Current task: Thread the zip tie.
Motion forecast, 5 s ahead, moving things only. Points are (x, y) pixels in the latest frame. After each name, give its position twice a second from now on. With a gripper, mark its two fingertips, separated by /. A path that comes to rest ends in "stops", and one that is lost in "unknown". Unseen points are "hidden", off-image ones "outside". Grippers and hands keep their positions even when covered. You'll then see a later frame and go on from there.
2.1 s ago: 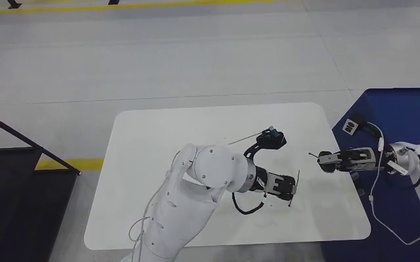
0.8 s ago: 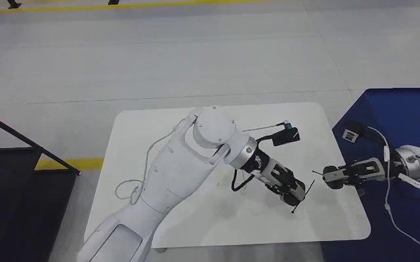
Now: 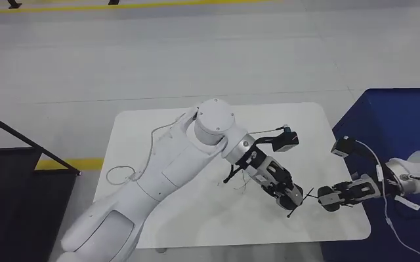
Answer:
black zip tie: (301, 203) (284, 208) (287, 217) (289, 224) (292, 221) stops
black zip tie: (329, 201) (339, 199) (333, 208) (330, 215) (329, 215) (329, 215) (329, 215) (329, 215) (329, 215) (327, 215) (326, 216)
robot's left gripper: (303, 205)/(304, 205) (287, 210)/(287, 210) (290, 219)/(291, 219) (291, 226)/(292, 226) (292, 224)/(292, 224) (297, 223)/(297, 223) (297, 225)/(297, 225) (296, 225)/(296, 225) stops
robot's right gripper: (319, 203)/(319, 203) (329, 202)/(329, 202) (323, 212)/(323, 212) (319, 220)/(319, 220) (319, 220)/(319, 220) (319, 220)/(319, 220) (319, 220)/(319, 220) (319, 220)/(319, 220) (319, 220)/(319, 220) (315, 220)/(315, 220) (315, 219)/(315, 219)

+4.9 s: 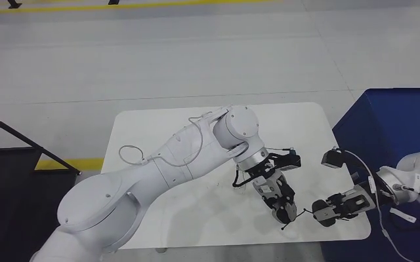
black zip tie: (294, 219) (290, 223) (285, 226) (289, 234) stops
black zip tie: (325, 215) (327, 217) (328, 220) (328, 226) stops
robot's left gripper: (295, 221)/(296, 221) (292, 228)/(292, 228) (287, 228)/(287, 228) (291, 237)/(292, 237) (291, 232)/(291, 232) (295, 234)/(295, 234) stops
robot's right gripper: (314, 219)/(314, 219) (314, 224)/(314, 224) (317, 227)/(317, 227) (318, 231)/(318, 231) stops

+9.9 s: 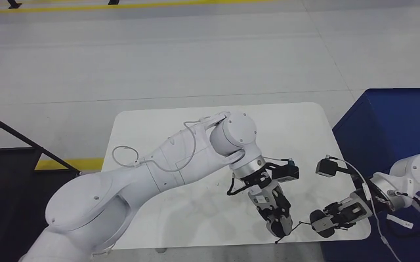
robot's right gripper: (313, 231)/(313, 230) (309, 231)/(309, 231) (309, 226)/(309, 225) (309, 226)/(309, 225) (309, 226)/(309, 225) (309, 226)/(309, 225) (309, 226)/(309, 226) (315, 220)/(315, 220) (314, 226)/(314, 225) stops

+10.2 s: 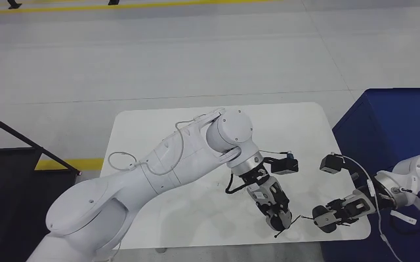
black zip tie: (325, 221) (325, 221) (325, 221) (325, 221) (325, 221) (327, 221) (329, 222) (332, 223) stops
robot's left gripper: (290, 229)/(291, 229) (290, 231)/(291, 232) (292, 232)/(292, 232) (292, 231)/(293, 232) (294, 231)/(295, 231) (292, 230)/(293, 230) (292, 230)/(293, 230) (295, 233)/(295, 233) (298, 228)/(299, 228) (296, 234)/(296, 235) (297, 235)/(297, 235)

